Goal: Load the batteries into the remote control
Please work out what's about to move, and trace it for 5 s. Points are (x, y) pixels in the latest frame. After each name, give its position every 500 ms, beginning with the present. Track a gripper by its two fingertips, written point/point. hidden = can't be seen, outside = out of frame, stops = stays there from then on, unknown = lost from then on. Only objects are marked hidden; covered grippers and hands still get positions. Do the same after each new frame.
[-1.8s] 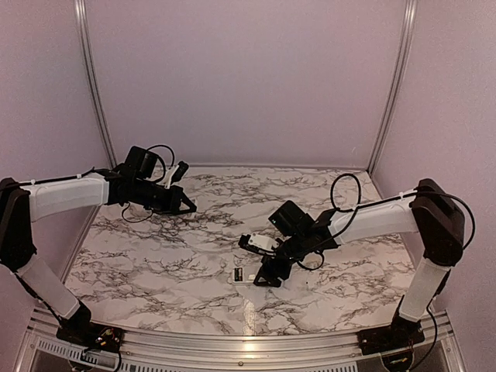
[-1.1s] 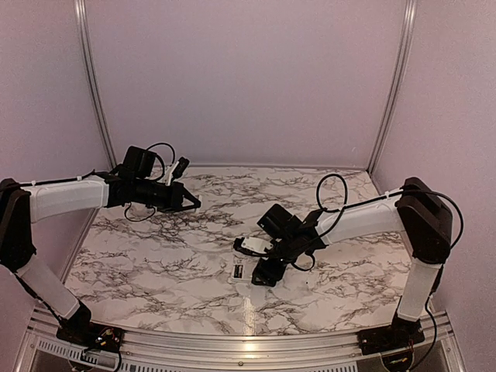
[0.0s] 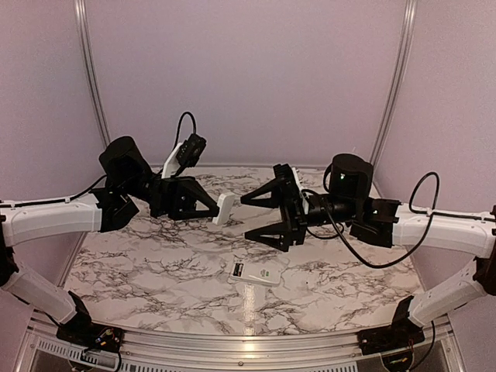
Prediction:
white battery cover: (224, 209) (221, 214) (226, 221) (230, 223) (233, 222) (234, 225) (233, 236) (232, 236) (233, 236) (233, 247) (233, 256)
robot's left gripper: (218, 212)/(218, 212) (214, 223)/(214, 223) (221, 229)/(221, 229) (222, 231)/(222, 231) (227, 190)/(216, 203) (213, 212)/(217, 219) (221, 239)/(224, 241) (227, 237)/(228, 238) (229, 237)/(230, 237) (227, 248)/(228, 248) (230, 256)/(231, 256)
robot's right gripper: (246, 236)/(242, 202) (242, 235)/(232, 216) (238, 228)/(230, 216) (236, 227)/(234, 224) (236, 217)/(236, 217) (239, 225)/(239, 225) (237, 232)/(237, 232) (236, 234)/(236, 234) (237, 236)/(237, 235) (253, 230)/(260, 226) (273, 222)/(290, 199)

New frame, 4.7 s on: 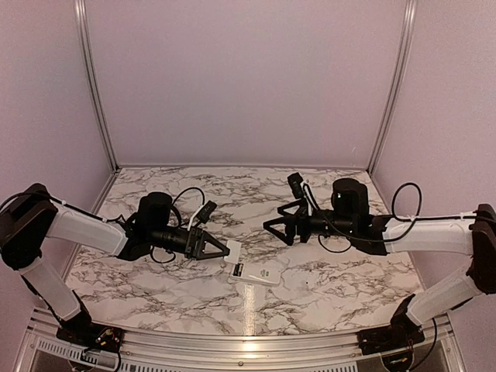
white battery cover: (233, 252) (233, 258) (233, 265) (235, 266) (236, 266) (236, 265) (236, 265) (235, 267) stops
robot's left gripper: (228, 252)/(228, 252) (230, 259)/(231, 258) (230, 265)/(230, 264) (232, 265)/(233, 264) (233, 266)/(234, 265) (233, 264)/(234, 263) (233, 264)/(233, 263) (232, 266)/(233, 265) (232, 268)/(233, 266) (231, 268)/(232, 267) (227, 268)/(231, 266)
robot's right gripper: (264, 225)/(278, 211) (263, 225)/(278, 201) (262, 251)/(270, 225) (260, 267)/(265, 240) (260, 268)/(265, 242) (257, 275)/(261, 249) (256, 280)/(260, 256) (255, 285)/(258, 262) stops

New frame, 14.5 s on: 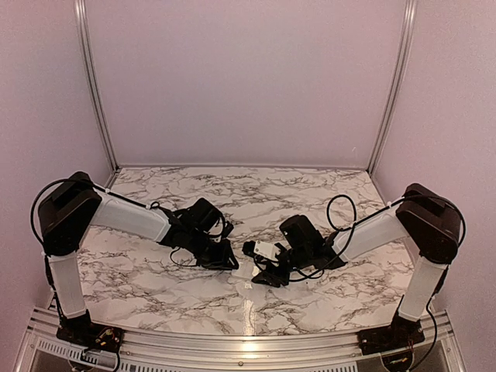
white remote control: (256, 273) (255, 273) (254, 272) (253, 272) (253, 272) (255, 264) stops
white battery cover: (239, 270) (238, 270) (237, 270) (236, 269) (236, 269) (244, 272) (254, 273) (259, 274) stops
robot's left gripper: (233, 272)/(237, 272) (224, 271)/(235, 269) (217, 267)/(230, 266) (209, 262)/(226, 262) (200, 255)/(224, 254) (195, 253)/(219, 252) (194, 254)/(218, 253) (206, 242)/(229, 243) (229, 228)/(245, 232) (234, 241)/(247, 248) (244, 253)/(251, 264)
robot's right gripper: (253, 282)/(256, 266) (252, 282)/(255, 266) (251, 282)/(253, 266) (251, 283)/(255, 265) (256, 285)/(264, 258) (271, 266)/(283, 242) (262, 247)/(276, 225) (265, 250)/(278, 230) (270, 270)/(280, 257) (268, 279)/(277, 265) (270, 281)/(280, 267)

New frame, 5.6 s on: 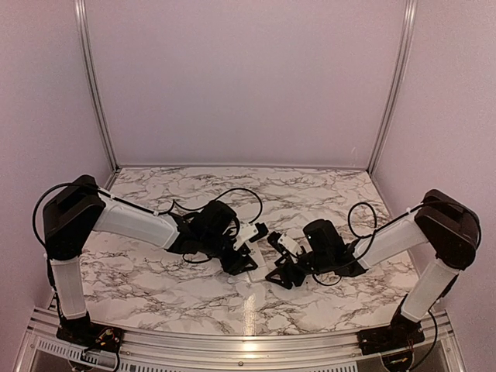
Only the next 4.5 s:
robot's left gripper: (249, 253)/(256, 268) (249, 254)/(256, 268) (250, 254)/(256, 269) (250, 255)/(255, 269) (250, 256)/(255, 269) (252, 257)/(255, 267) (251, 252)/(255, 266) (232, 220)/(248, 243) (179, 178)/(209, 184) (169, 185)/(200, 189)
robot's right gripper: (267, 278)/(276, 265) (264, 279)/(273, 265) (265, 280)/(275, 265) (267, 282)/(276, 267) (265, 280)/(273, 266) (261, 279)/(267, 267) (260, 279)/(268, 265) (265, 269)/(281, 247) (247, 240)/(269, 223) (247, 258)/(270, 246)

